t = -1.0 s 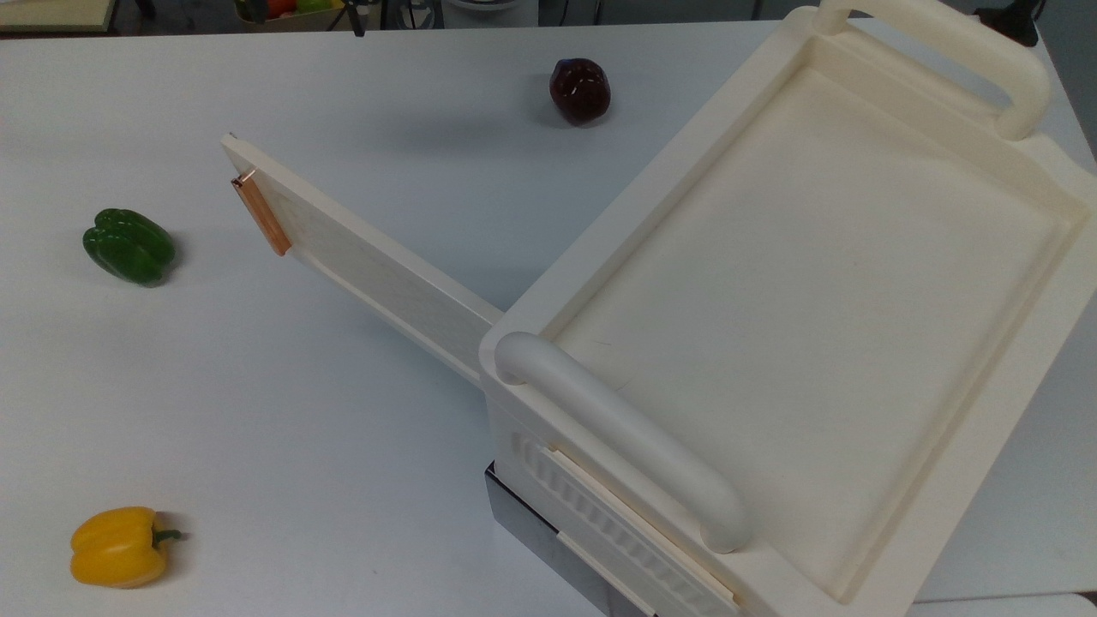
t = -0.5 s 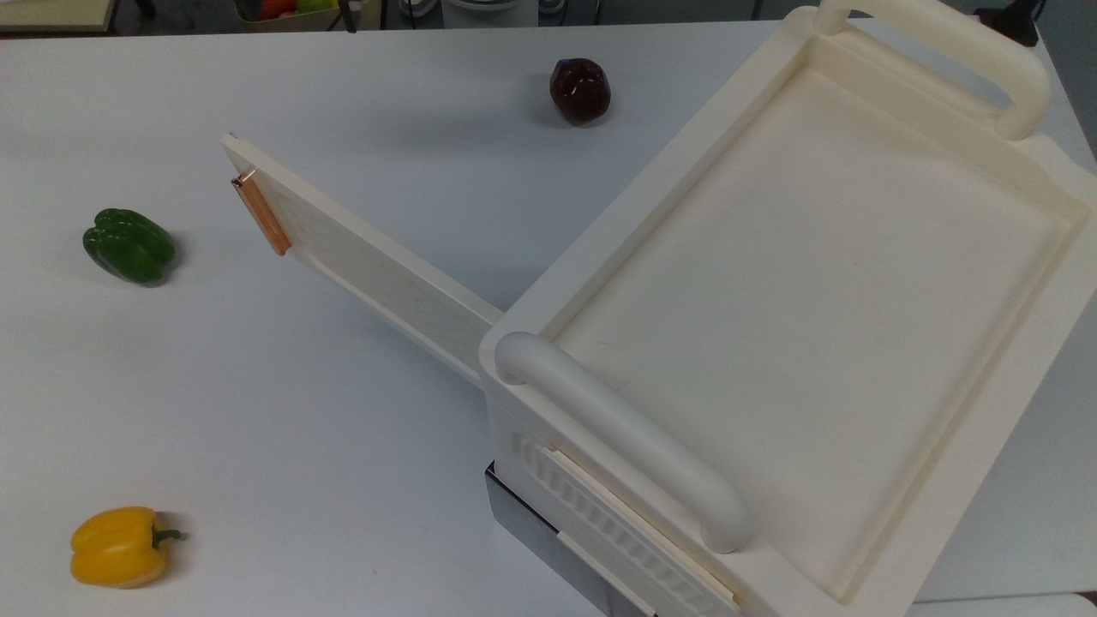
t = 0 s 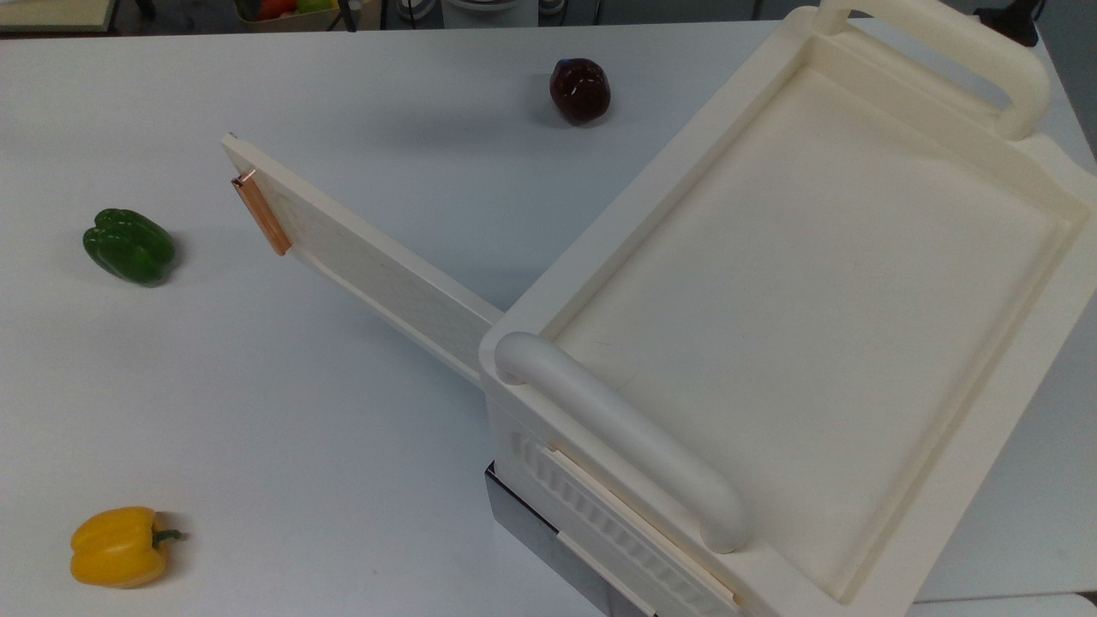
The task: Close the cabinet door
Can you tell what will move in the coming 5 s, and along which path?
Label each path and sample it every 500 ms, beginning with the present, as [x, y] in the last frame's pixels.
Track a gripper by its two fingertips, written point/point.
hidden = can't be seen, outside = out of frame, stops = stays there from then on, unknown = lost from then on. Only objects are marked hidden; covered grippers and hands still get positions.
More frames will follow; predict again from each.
white cabinet door with copper handle: [362, 266] [362, 266] [362, 266] [362, 266] [362, 266] [368, 262] [415, 237] [503, 192] [570, 189] [612, 198] hidden
gripper: [264, 20]/[354, 31] [302, 35]/[330, 38] [297, 66]/[297, 65] [204, 99]/[205, 98] [147, 218]/[148, 218] [200, 250]/[201, 250] [282, 245]/[283, 245] [392, 195]/[393, 195] [536, 188]/[536, 188] [616, 178]/[617, 177] [668, 197]/[670, 196]

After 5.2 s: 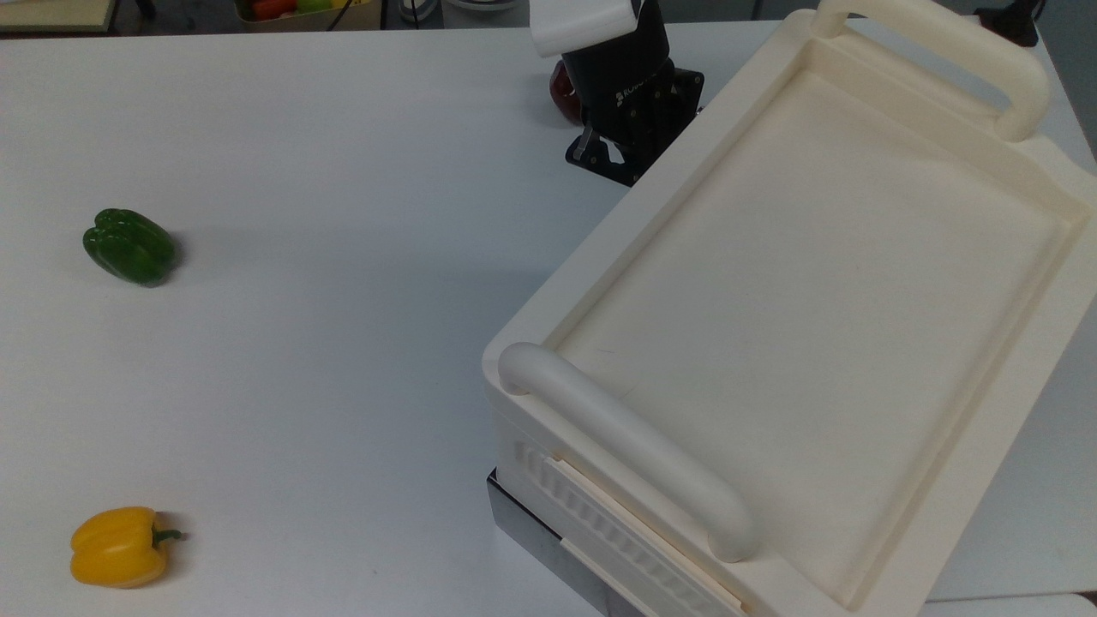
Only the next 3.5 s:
gripper: [668, 208]/[669, 207] [686, 211]/[688, 209] [682, 209]/[683, 208] [539, 170]/[546, 167] [376, 117]/[404, 114] [281, 51]/[370, 66] [275, 50]/[363, 67] unknown

